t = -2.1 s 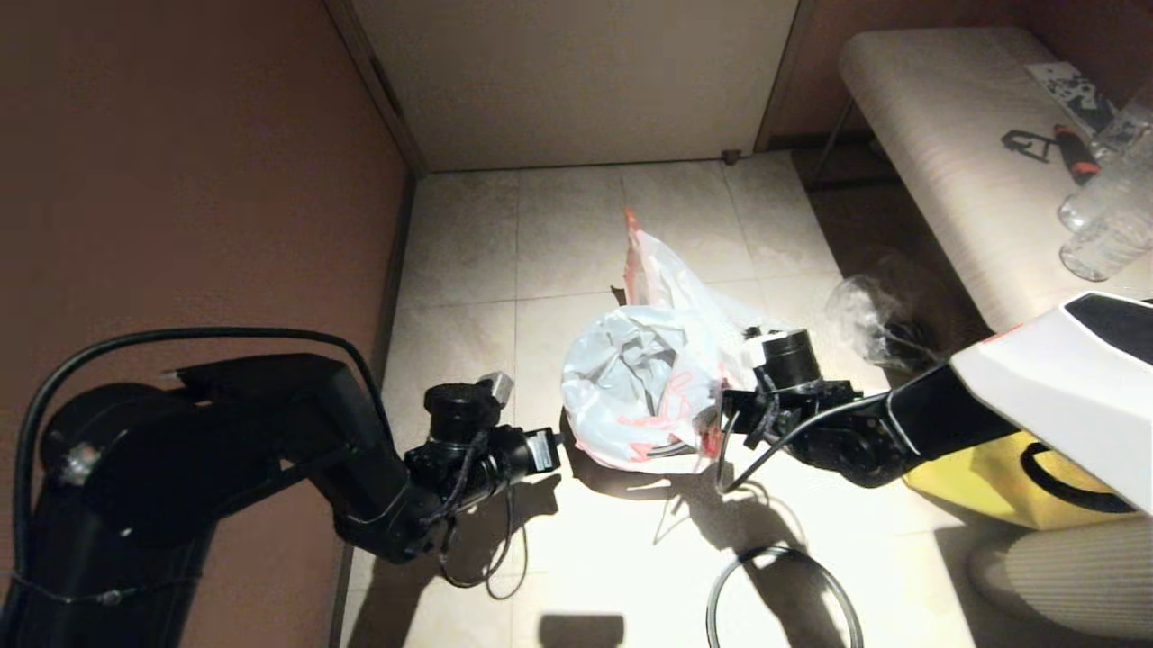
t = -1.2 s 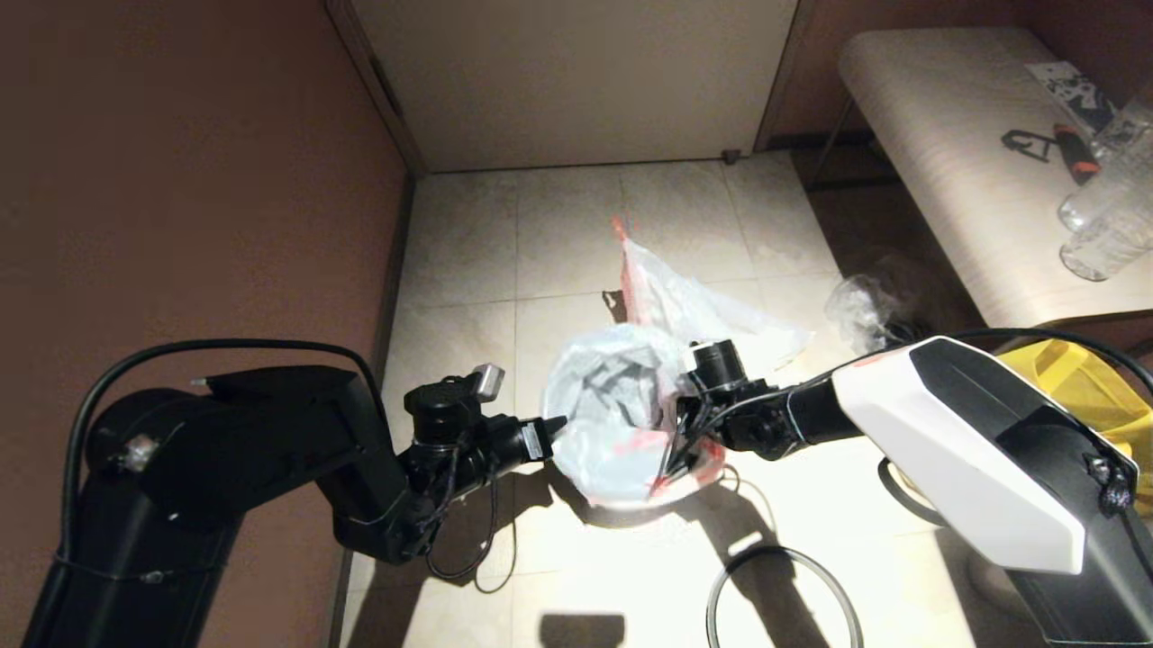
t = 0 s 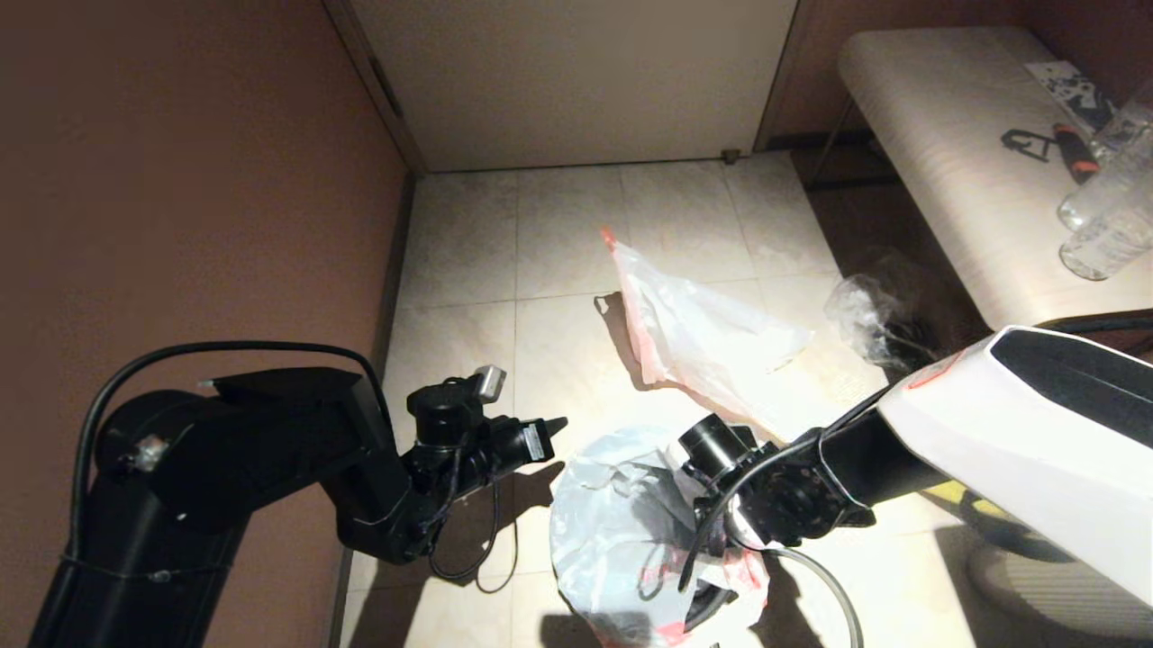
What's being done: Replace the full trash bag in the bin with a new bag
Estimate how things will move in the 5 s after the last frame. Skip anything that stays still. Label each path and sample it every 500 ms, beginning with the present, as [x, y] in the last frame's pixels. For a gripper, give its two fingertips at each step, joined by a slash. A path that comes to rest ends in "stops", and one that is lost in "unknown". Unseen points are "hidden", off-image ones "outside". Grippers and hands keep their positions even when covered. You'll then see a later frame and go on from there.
round trash bin: [652, 540] [622, 543] [635, 542] stops
pale blue bag with red print: [656, 536] [623, 538] [638, 541] stops
robot's right gripper: [728, 522]/[736, 521] [698, 537]/[706, 537] [699, 533]/[728, 533] [719, 520]/[782, 517] [677, 483]/[678, 483] [651, 483]/[652, 482] [654, 497]/[655, 497] [646, 493]/[647, 493] [648, 497]/[649, 497] [654, 514]/[655, 513] [665, 527]/[666, 526]

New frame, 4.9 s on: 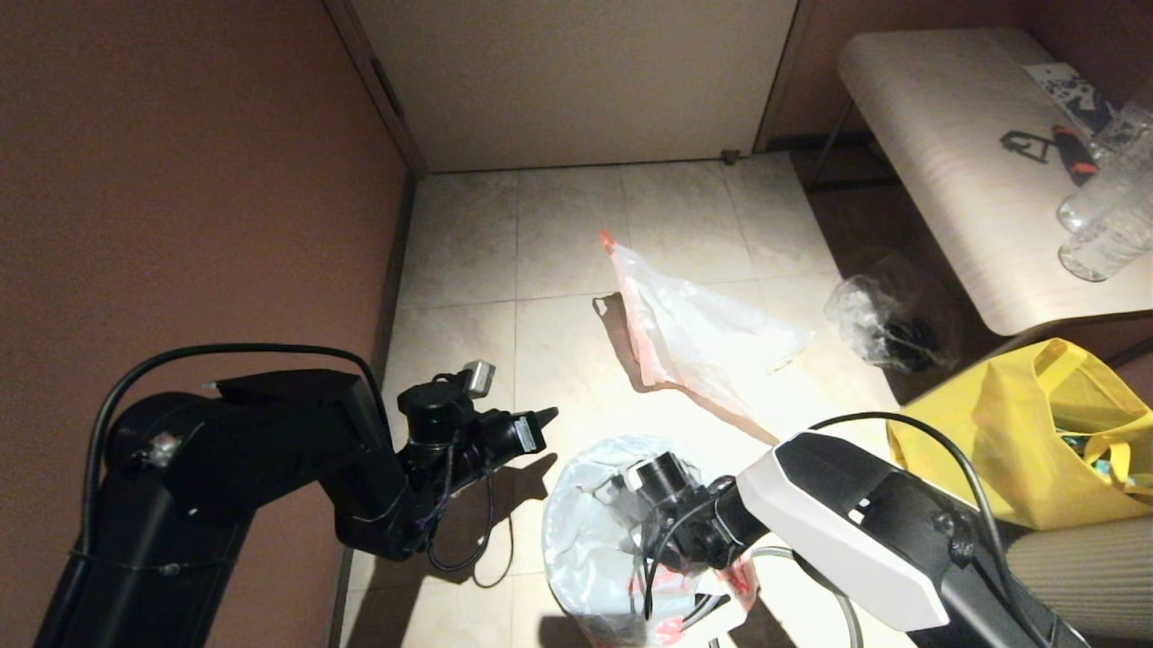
gray plastic bin ring: [782, 616] [782, 616] [782, 616] [782, 616] [782, 616] [782, 616] [779, 615] [769, 613] [772, 597] [804, 537] [845, 457]
robot's right gripper: [657, 518]/[658, 517] [706, 552]/[707, 551] [822, 539]/[823, 539] [829, 519]/[830, 519] [816, 561]/[816, 560] [789, 572]/[808, 546] [789, 578]/[814, 541] [807, 570]/[808, 568] [820, 559]/[821, 558] [866, 489]/[867, 488] [915, 400]/[917, 398]

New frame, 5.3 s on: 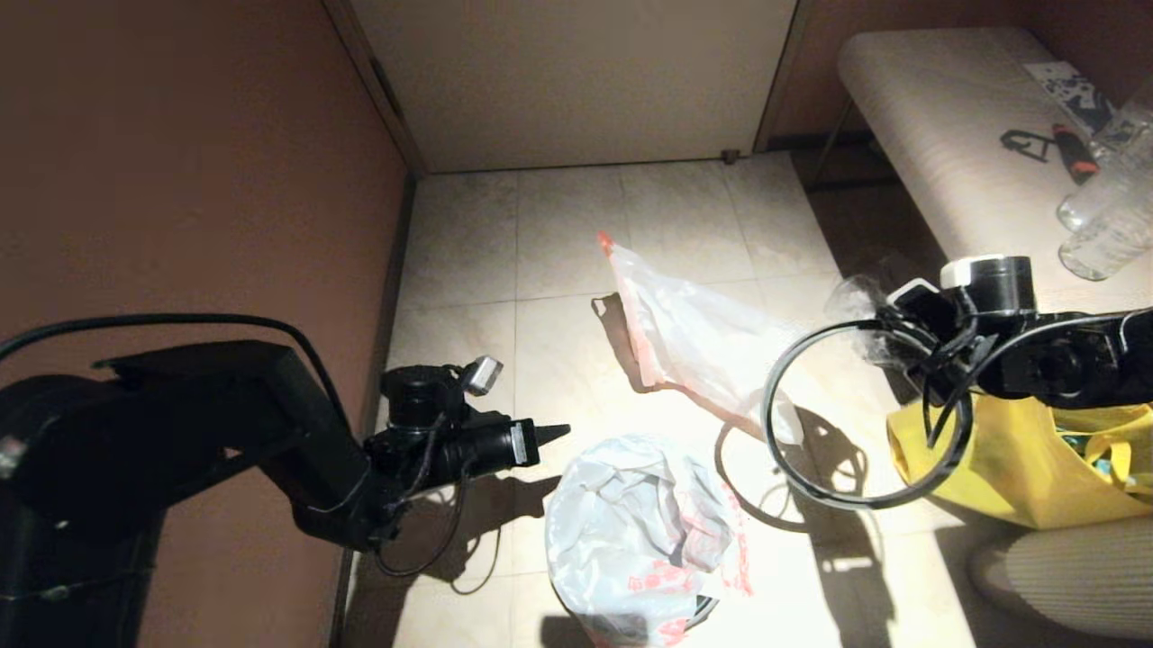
gray plastic bin ring: [867, 414] [793, 354] [720, 294] [688, 293] [667, 291] [650, 280] [636, 282] [627, 288] [623, 291] [625, 292] [629, 300]
robot's left gripper: [566, 427]/[567, 427] [573, 392]/[573, 391] [565, 316]/[566, 314] [541, 286]/[545, 260] [545, 315]/[553, 248] [547, 325]/[556, 242] [546, 331]/[556, 244] [547, 334]/[559, 245] [550, 314]/[556, 270] [553, 304]/[556, 287] [555, 307]/[557, 289]
robot's right gripper: [944, 359]/[947, 358] [907, 268]/[910, 267] [831, 265]/[834, 264] [806, 271]/[809, 270] [774, 275]/[776, 275] [759, 269]/[762, 269] [742, 272]/[744, 271] [737, 276]/[739, 276] [732, 279]/[735, 279] [714, 285]/[738, 281] [692, 322]/[758, 306]

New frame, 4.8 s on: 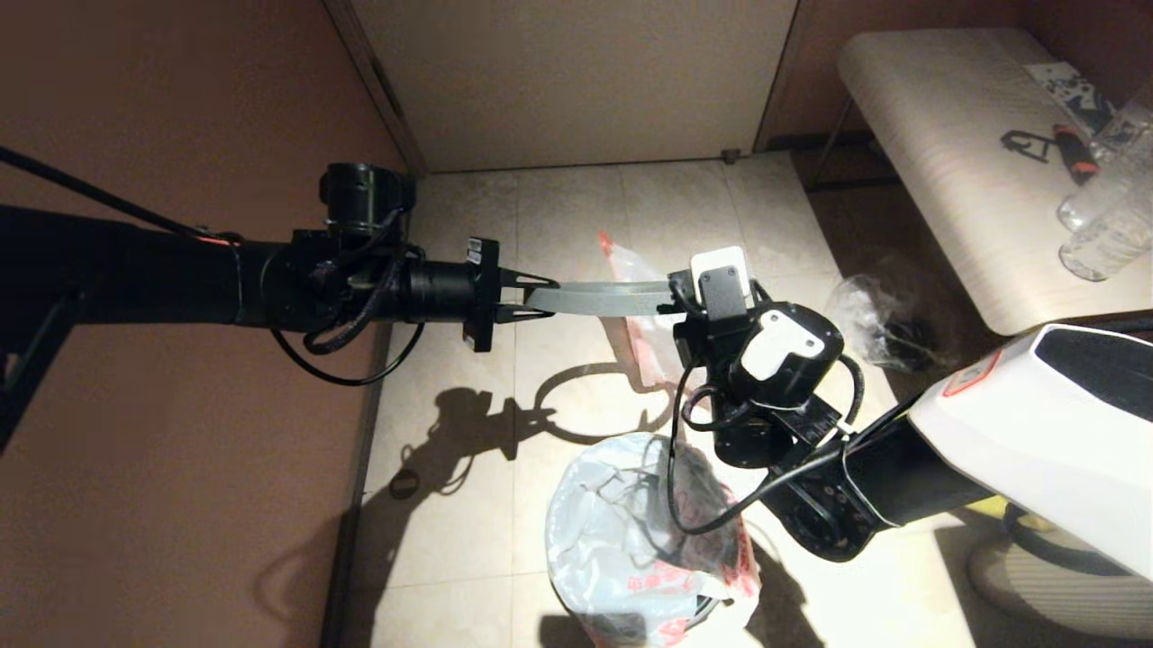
gray plastic bin ring: [629, 297] [629, 301] [635, 292] [644, 280] [622, 297] [623, 271] [624, 250] [628, 257] [633, 254] [640, 276] [650, 354]
robot's left gripper: [555, 307]/[557, 289] [555, 304]/[557, 287] [560, 306]/[562, 288] [571, 318]/[575, 301] [567, 315]/[570, 297] [566, 304]/[568, 287] [554, 281]/[553, 263] [558, 291]/[558, 273] [560, 292]/[560, 274] [555, 304]/[555, 257] [478, 290]/[456, 210]
robot's right gripper: [698, 295]/[752, 284] [692, 339]/[772, 320] [691, 308]/[780, 319] [700, 307]/[780, 351] [714, 280]/[785, 340] [704, 251]/[758, 331] [696, 249]/[741, 318] [718, 255]/[724, 266] [718, 250]/[724, 261] [722, 269]/[729, 279] [734, 354]/[743, 359]

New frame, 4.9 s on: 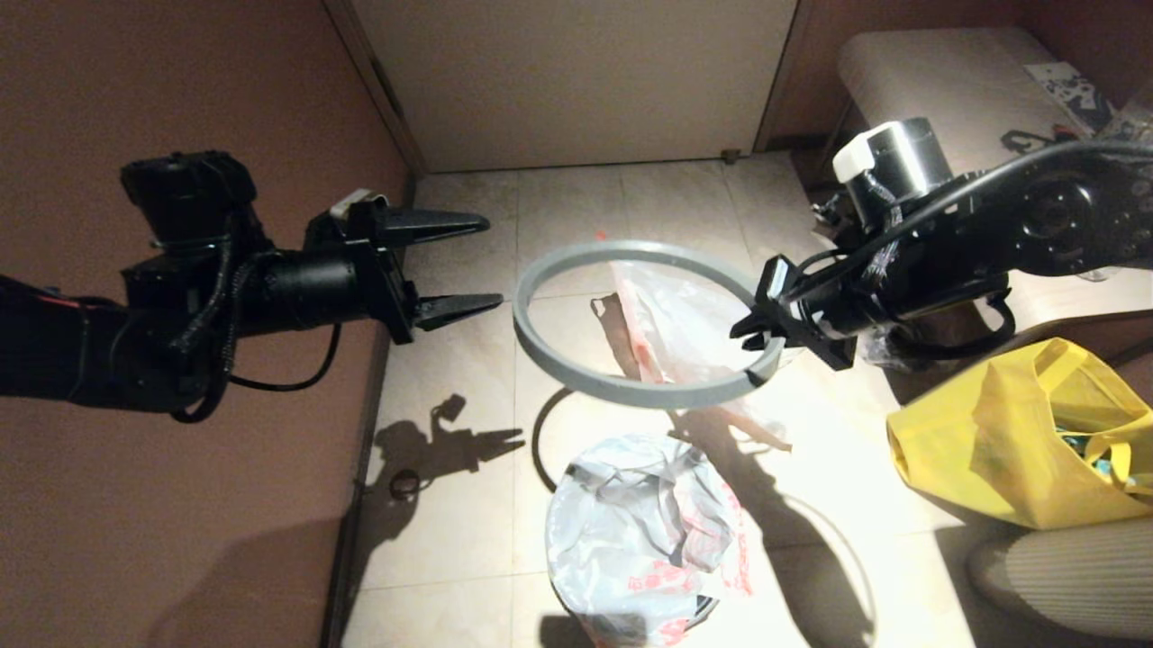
gray plastic bin ring: [649, 324] [654, 436] [659, 501] [652, 531] [638, 542] stops
robot's left gripper: [498, 295]/[486, 224] [472, 301]/[444, 212] [496, 328]/[495, 256] [519, 370]/[533, 350] [521, 367]/[522, 367] stops
robot's right gripper: [735, 331]/[744, 338] [718, 410]/[727, 411] [718, 444]/[727, 442] [704, 470]/[712, 467] [692, 484]/[700, 481] [712, 481]/[720, 478] [708, 480]/[716, 477] [717, 488]/[725, 485] [698, 481]/[732, 465] [701, 490]/[756, 465] [702, 494]/[765, 465]

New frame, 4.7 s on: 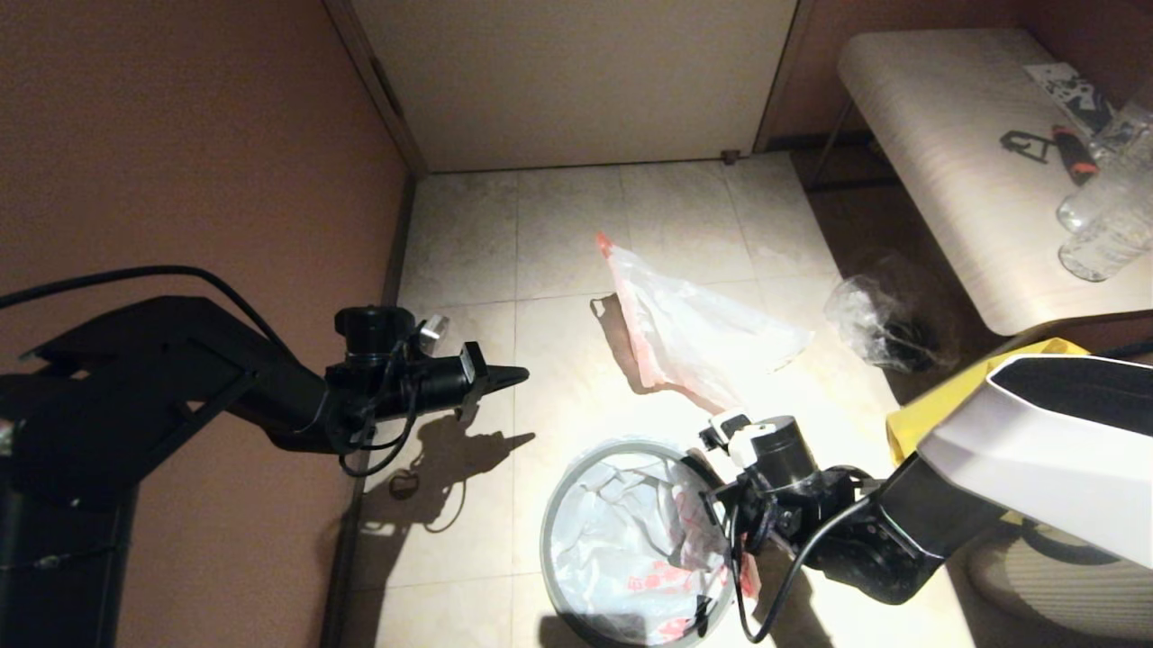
robot's left gripper: [527, 374]/[527, 373] [527, 374]/[528, 373] [527, 374]/[527, 373] [527, 374]/[528, 373] [527, 374]/[528, 373] [527, 374]/[527, 373] [527, 374]/[527, 373] [527, 374]/[527, 374] [531, 379]/[532, 378] [532, 398]/[532, 398] [514, 468]/[515, 467]
robot's right gripper: [704, 493]/[763, 466] [701, 497]/[764, 466] [712, 490]/[749, 472] [729, 483]/[731, 482] [724, 483]/[726, 482] [718, 476]/[720, 475] [716, 480]/[718, 479] [704, 488]/[733, 475] [708, 499]/[752, 480] [691, 492]/[692, 492] [694, 482]/[695, 481]

